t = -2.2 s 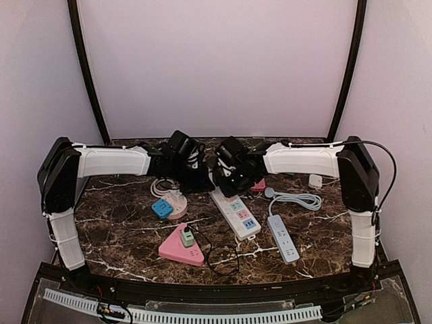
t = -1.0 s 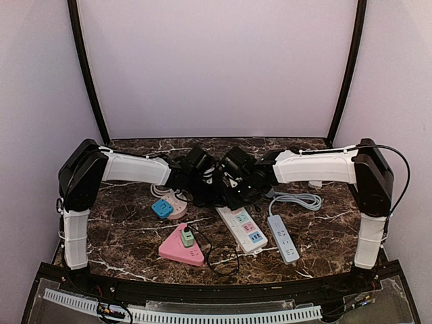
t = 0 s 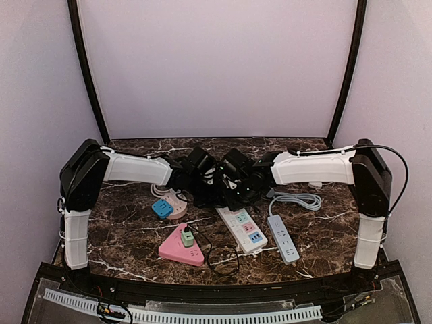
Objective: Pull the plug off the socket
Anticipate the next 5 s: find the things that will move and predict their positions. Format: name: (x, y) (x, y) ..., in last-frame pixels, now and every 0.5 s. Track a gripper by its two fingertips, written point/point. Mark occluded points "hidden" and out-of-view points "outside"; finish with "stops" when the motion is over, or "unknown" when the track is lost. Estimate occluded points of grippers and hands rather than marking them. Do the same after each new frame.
small pink cube plug: (235, 207) hidden hidden (254, 163) (254, 161) (253, 166) (255, 169) (257, 169) hidden (257, 169) (257, 169)
robot's left gripper: (224, 205)/(224, 205) (224, 205)/(224, 205) (224, 205)/(224, 205) (233, 190)/(234, 190) (223, 175)/(224, 175) (210, 180)/(211, 180) (209, 181)/(211, 181) (207, 182)/(209, 181) (200, 181)/(201, 180) (203, 180)/(204, 180) (213, 185)/(213, 185)
robot's right gripper: (230, 206)/(237, 203) (230, 201)/(237, 199) (232, 188)/(239, 186) (250, 166)/(256, 166) (252, 160)/(257, 162) (253, 163)/(258, 165) (254, 163)/(263, 167) (254, 157)/(266, 161) (225, 174)/(238, 172) (216, 184)/(227, 180) (216, 187)/(226, 182)

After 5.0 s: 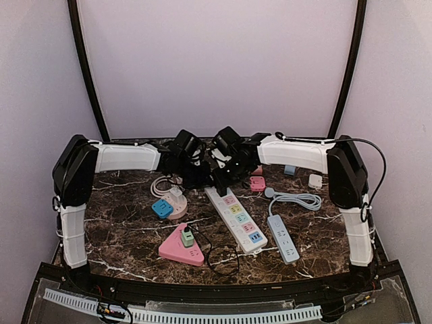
black power adapter: (221, 188) (221, 188) (221, 188) (221, 188) (220, 169) (234, 155) (240, 149) (248, 151) (258, 155) (259, 161) (260, 162)
robot's left gripper: (212, 184)/(213, 184) (212, 188)/(213, 188) (214, 187)/(214, 187) (214, 187)/(215, 187) (215, 187)/(215, 187) (215, 186)/(216, 186) (212, 171)/(213, 171) (197, 173)/(197, 173) (197, 173)/(197, 172) (197, 172)/(197, 172) (190, 169)/(192, 168)
robot's right gripper: (216, 187)/(226, 182) (218, 190)/(224, 187) (219, 189)/(224, 187) (219, 189)/(225, 186) (216, 168)/(222, 166) (230, 159)/(236, 158) (238, 146)/(243, 146) (247, 149)/(251, 150) (257, 154)/(261, 156) (260, 156)/(268, 161) (260, 145)/(274, 150)

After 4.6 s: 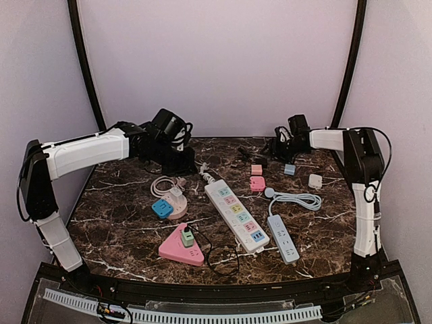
pink triangular socket: (182, 246) (182, 246) (182, 246) (182, 246) (182, 246) (184, 248) (189, 247) (195, 247) (197, 248) (198, 244) (200, 241)
green plug with black cable: (187, 238) (187, 238) (187, 238) (187, 238) (187, 238) (188, 239) (193, 238) (198, 238) (201, 238) (202, 235) (204, 232)
robot's left gripper: (196, 172)/(197, 172) (185, 172)/(188, 171) (160, 193)/(167, 191) (155, 224)/(162, 221) (161, 243)/(167, 241) (166, 247)/(173, 244) (174, 243)/(181, 241) (180, 240)/(188, 237) (181, 244)/(189, 242) (182, 241)/(191, 239) (184, 238)/(194, 236)
robot's right gripper: (261, 153)/(271, 158) (254, 149)/(268, 153) (216, 180)/(233, 177) (191, 220)/(212, 212) (181, 240)/(200, 231) (181, 240)/(195, 234) (187, 236)/(193, 232) (187, 235)/(198, 229) (197, 242)/(203, 238) (199, 235)/(205, 231) (200, 234)/(206, 230)

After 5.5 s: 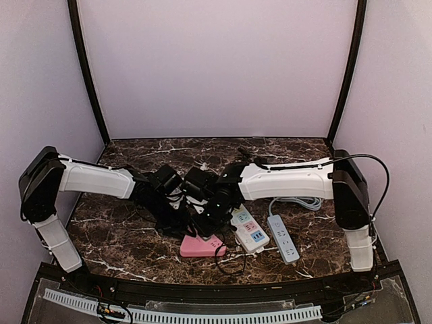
green plug with black cable: (205, 232) (207, 231) (209, 231) (211, 227) (207, 212) (213, 196) (255, 163) (292, 137) (303, 147) (312, 149) (310, 145)
robot's left gripper: (185, 238)/(194, 237) (187, 238)/(197, 237) (188, 238)/(198, 236) (190, 237)/(199, 236) (190, 237)/(200, 235) (191, 234)/(201, 233) (196, 214)/(207, 213) (197, 201)/(208, 200) (197, 198)/(208, 197) stops
robot's right gripper: (201, 233)/(207, 230) (204, 233)/(210, 229) (206, 232)/(211, 228) (207, 231)/(213, 228) (203, 221)/(209, 217) (211, 198)/(217, 196) (252, 151)/(258, 151) (289, 136)/(294, 138) (303, 147)/(306, 150) (310, 146)/(313, 149) (307, 143)/(310, 146)

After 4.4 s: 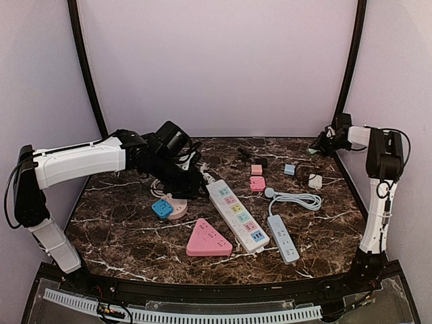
robot's left gripper: (197, 198)/(208, 196) (197, 197)/(208, 196) (197, 197)/(208, 195) (193, 193)/(204, 191) (181, 185)/(192, 182) (155, 193)/(166, 188) (151, 211)/(159, 202) (157, 215)/(163, 204) (158, 216)/(164, 205) (160, 214)/(165, 204) (164, 208)/(165, 203)
robot's right gripper: (310, 147)/(313, 150) (307, 142)/(310, 146) (306, 140)/(310, 145) (306, 142)/(315, 152) (307, 132)/(321, 144) (248, 156)/(265, 158) (189, 175)/(206, 167) (171, 195)/(187, 185) (173, 198)/(183, 191) (175, 196)/(180, 193) (180, 196)/(186, 193)

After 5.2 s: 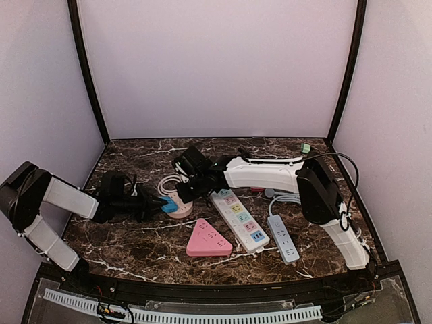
round pale pink socket: (179, 206) (182, 205) (184, 205) (185, 205) (186, 205) (187, 206) (188, 207) stops
blue square plug: (168, 205) (170, 203) (172, 203) (171, 194) (159, 189) (136, 184) (124, 187) (124, 195) (130, 197) stops
robot's left gripper: (165, 206)/(166, 202) (168, 204)/(169, 201) (171, 205)/(172, 201) (170, 194)/(171, 191) (159, 190)/(161, 187) (130, 173)/(134, 171) (118, 190)/(122, 190) (119, 190)/(127, 190) (135, 191)/(143, 188) (171, 195)/(173, 193) (186, 202)/(186, 202)
robot's right gripper: (181, 196)/(187, 193) (184, 196)/(190, 193) (185, 197)/(191, 194) (185, 196)/(191, 194) (188, 195)/(194, 193) (190, 196)/(196, 194) stops

